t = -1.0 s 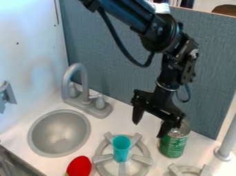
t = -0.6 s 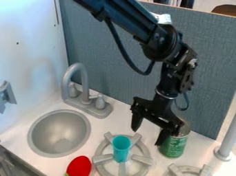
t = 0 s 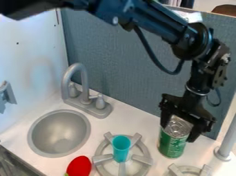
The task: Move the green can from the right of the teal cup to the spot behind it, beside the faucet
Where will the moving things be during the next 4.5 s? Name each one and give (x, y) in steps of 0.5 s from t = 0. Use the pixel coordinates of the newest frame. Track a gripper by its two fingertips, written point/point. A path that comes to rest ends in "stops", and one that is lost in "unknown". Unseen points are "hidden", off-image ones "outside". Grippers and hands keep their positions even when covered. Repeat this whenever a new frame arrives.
green can: (174, 137) (174, 137) (174, 137) (172, 136) (163, 130) (154, 125) (140, 118) (123, 111) (120, 109) (120, 109)
black robot gripper: (163, 127)/(189, 141) (172, 133)/(196, 148) (180, 136)/(202, 152) (174, 128)/(194, 145) (161, 120)/(181, 136) (149, 112)/(167, 126) (133, 107)/(152, 120) (117, 103)/(135, 114) (110, 101)/(131, 111) (107, 99)/(131, 108)

